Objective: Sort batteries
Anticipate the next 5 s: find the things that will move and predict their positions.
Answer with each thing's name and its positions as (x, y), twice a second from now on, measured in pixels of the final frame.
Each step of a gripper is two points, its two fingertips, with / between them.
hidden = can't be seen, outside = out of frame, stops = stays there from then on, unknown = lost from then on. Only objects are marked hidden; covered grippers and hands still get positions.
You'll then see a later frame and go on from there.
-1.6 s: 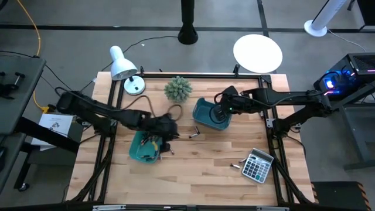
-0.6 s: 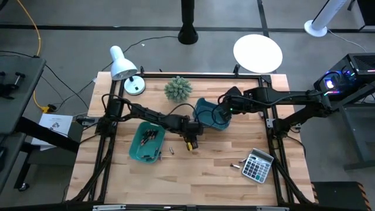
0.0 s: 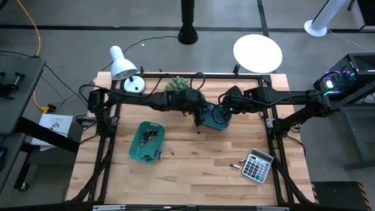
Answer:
green plastic bin: (146, 142) (146, 142) (145, 141) (137, 140) (129, 138) (124, 137) stops
silver and black battery: (161, 156) (161, 156) (161, 156) hidden hidden hidden hidden hidden (211, 116) hidden hidden
robot's left gripper: (209, 109)/(210, 112) (190, 120)/(191, 127) (166, 141)/(168, 146) (153, 133)/(155, 137) (159, 150)/(155, 156) (164, 154)/(159, 159) (170, 146)/(169, 146) (204, 112)/(204, 113) (196, 117)/(195, 124) (174, 146)/(169, 152) (175, 149)/(173, 153)
robot's right gripper: (230, 104)/(230, 104) (229, 103)/(229, 103) (228, 102)/(228, 102) (227, 102)/(227, 102) (227, 102)/(227, 102) (227, 101)/(227, 101) (227, 102)/(227, 102) (232, 95)/(232, 95) stops

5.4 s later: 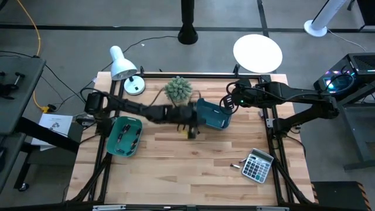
silver and black battery: (243, 161) (243, 161) (243, 161) hidden hidden hidden hidden (250, 148) stops
robot's left gripper: (205, 123)/(205, 124) (202, 106)/(203, 113) (172, 95)/(175, 101) (167, 100)/(170, 106) (168, 100)/(171, 106) (169, 101)/(172, 106) (159, 83)/(161, 87) (161, 88)/(164, 91) (179, 112)/(181, 117) (199, 133)/(196, 140) (199, 129)/(196, 135)
robot's right gripper: (232, 96)/(232, 96) (229, 100)/(229, 100) (232, 145)/(234, 142) (234, 176)/(235, 169) (233, 169)/(235, 163) (235, 169)/(236, 165) (233, 145)/(233, 144) (218, 114)/(219, 112) (216, 111)/(220, 108) (221, 111)/(226, 107) (223, 110)/(228, 106)

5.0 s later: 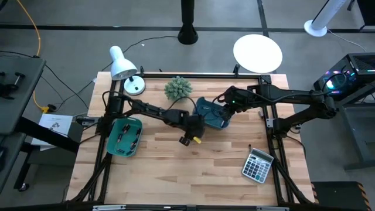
blue plastic bin: (212, 113) (208, 112) (204, 113) stops
silver and black battery: (206, 108) (206, 106) hidden hidden (208, 123) stops
silver and black battery: (250, 148) (250, 148) (250, 148) (250, 148) (250, 148) (250, 148) hidden hidden (209, 121) stops
robot's left gripper: (199, 129)/(196, 135) (193, 133)/(193, 134) (195, 130)/(195, 131) (200, 110)/(200, 116) (191, 96)/(193, 105) (187, 95)/(189, 103) (175, 82)/(177, 92) (160, 76)/(164, 85) (166, 85)/(169, 94) stops
robot's right gripper: (223, 110)/(228, 106) (223, 110)/(228, 106) (223, 109)/(228, 106) (230, 113)/(234, 110) (248, 143)/(252, 140) (247, 148)/(252, 146) (242, 140)/(243, 140) (219, 112)/(220, 111) (238, 110)/(244, 107) (253, 105)/(259, 102) (262, 120)/(268, 116)

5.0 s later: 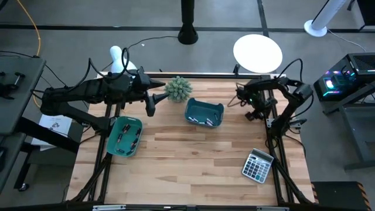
silver calculator: (257, 166) (257, 166) (257, 166) (257, 166) (257, 166) (257, 166) (257, 166) (257, 166) (256, 166) (245, 163) (233, 158)
silver and black battery: (261, 115) (261, 115) (258, 114) hidden hidden hidden hidden (203, 116) (206, 113) stops
robot's right gripper: (262, 120)/(268, 116) (259, 118)/(265, 115) (257, 118)/(263, 115) (256, 118)/(258, 117) (253, 114)/(253, 114) (217, 111)/(218, 111) (220, 124)/(226, 122) (265, 164)/(272, 160) (274, 174)/(275, 174) (250, 168)/(251, 168) (229, 144)/(229, 144)

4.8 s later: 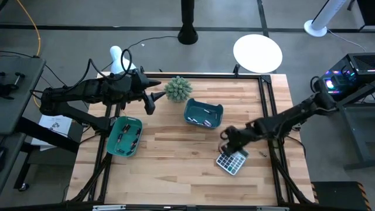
robot's right gripper: (227, 152)/(227, 152) (253, 146)/(253, 146) (260, 156)/(264, 152) (262, 156)/(267, 151) (262, 160)/(262, 159) (260, 155)/(260, 155) (253, 142)/(253, 142) (241, 125)/(247, 126) (238, 122)/(242, 125) (241, 124)/(242, 125) (226, 106)/(226, 106)

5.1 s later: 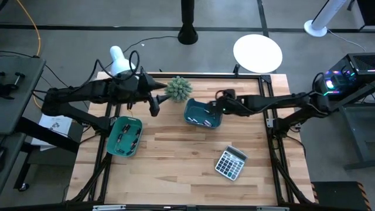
robot's left gripper: (167, 86)/(171, 95) (165, 106)/(167, 112) (148, 104)/(149, 110) (148, 108)/(149, 112) (148, 110)/(148, 110) (148, 110)/(148, 111) (146, 108)/(146, 109) stops
robot's right gripper: (219, 104)/(219, 104) (204, 114)/(208, 113) (209, 108)/(214, 106) (230, 108)/(235, 107) (223, 122)/(223, 122) (227, 114)/(227, 114) (230, 125)/(230, 125) (236, 116)/(236, 116) (238, 111)/(238, 111) (236, 113)/(236, 113) (236, 113)/(236, 113)

